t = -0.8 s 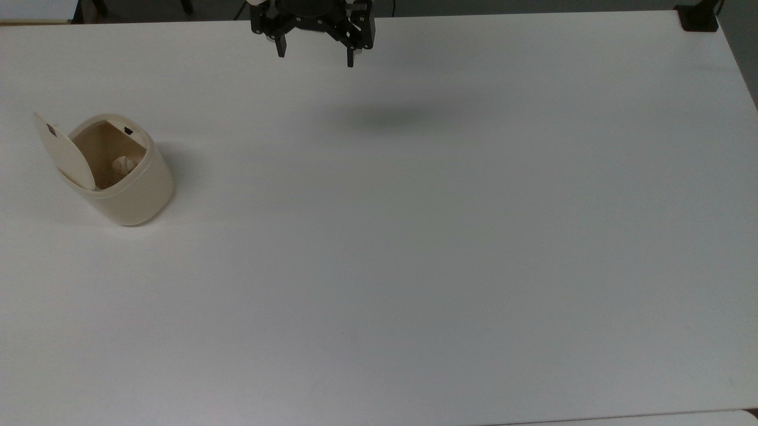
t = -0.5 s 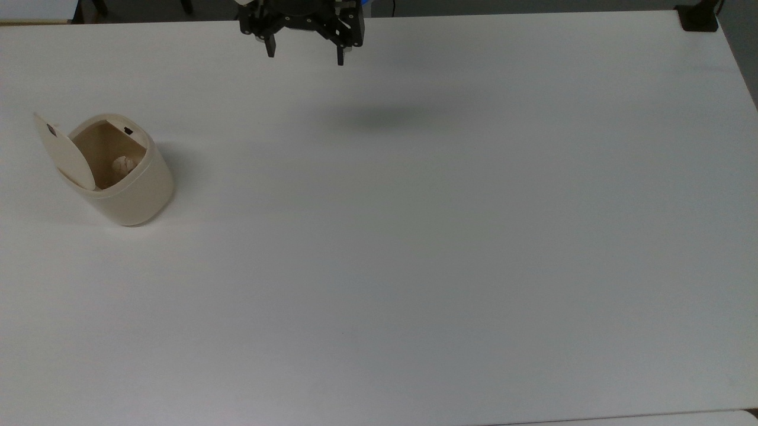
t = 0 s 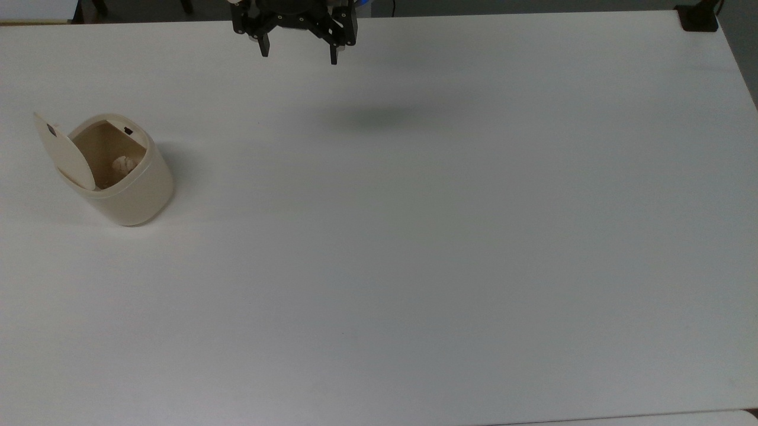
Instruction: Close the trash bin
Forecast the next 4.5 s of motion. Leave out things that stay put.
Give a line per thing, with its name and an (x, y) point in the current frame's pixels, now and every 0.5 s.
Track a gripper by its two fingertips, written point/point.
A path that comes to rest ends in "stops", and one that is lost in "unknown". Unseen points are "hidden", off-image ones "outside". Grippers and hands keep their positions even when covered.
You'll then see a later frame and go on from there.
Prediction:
cream trash bin lid: (65, 151) (65, 151) (65, 151) (65, 151) (70, 151) (84, 151) (100, 153) stops
gripper: (269, 53)/(332, 60) (259, 54)/(278, 58) (132, 81)/(138, 85) (33, 114)/(36, 118) (26, 132)/(30, 137) (77, 129)/(81, 132) (124, 140)/(128, 144) (120, 146)/(126, 150) (122, 117)/(146, 134) (236, 62)/(298, 77)

